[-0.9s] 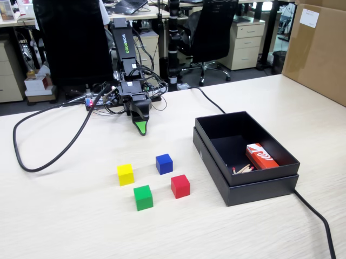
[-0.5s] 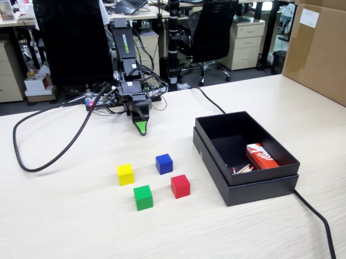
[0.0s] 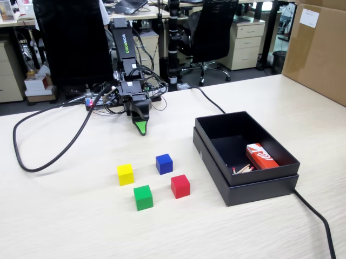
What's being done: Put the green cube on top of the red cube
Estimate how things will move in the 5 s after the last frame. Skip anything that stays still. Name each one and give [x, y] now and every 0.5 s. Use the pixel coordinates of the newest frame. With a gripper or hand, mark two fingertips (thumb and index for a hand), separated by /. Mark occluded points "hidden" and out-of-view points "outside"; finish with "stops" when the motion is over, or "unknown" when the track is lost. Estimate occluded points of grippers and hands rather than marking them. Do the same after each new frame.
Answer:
green cube: [143, 197] [143, 197] [143, 197] [143, 197] [143, 197] [143, 197] [143, 197] [143, 196] [142, 187] [177, 149] [182, 156]
black robot gripper: [144, 135]/[146, 120] [144, 135]/[146, 120] [144, 135]/[146, 120] [146, 137]/[148, 123] [147, 138]/[149, 126] [148, 150]/[149, 144] [147, 167]/[150, 172] [146, 185]/[150, 200] [147, 183]/[151, 195] [182, 147]/[189, 154] [187, 155]/[195, 163]
human hand: outside outside outside outside outside outside outside outside [189, 7]/[195, 12] [94, 32]/[110, 43] outside

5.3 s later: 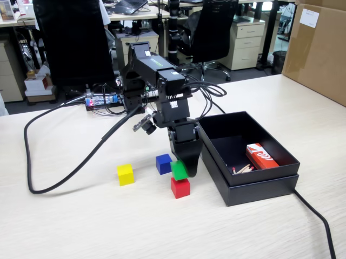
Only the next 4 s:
black robot gripper: [185, 167]/[192, 177] [186, 169]/[195, 180] [178, 152]/[187, 157] [158, 124]/[162, 121] [145, 125]/[148, 123] [144, 130]/[146, 125] [146, 134]/[149, 121] stops

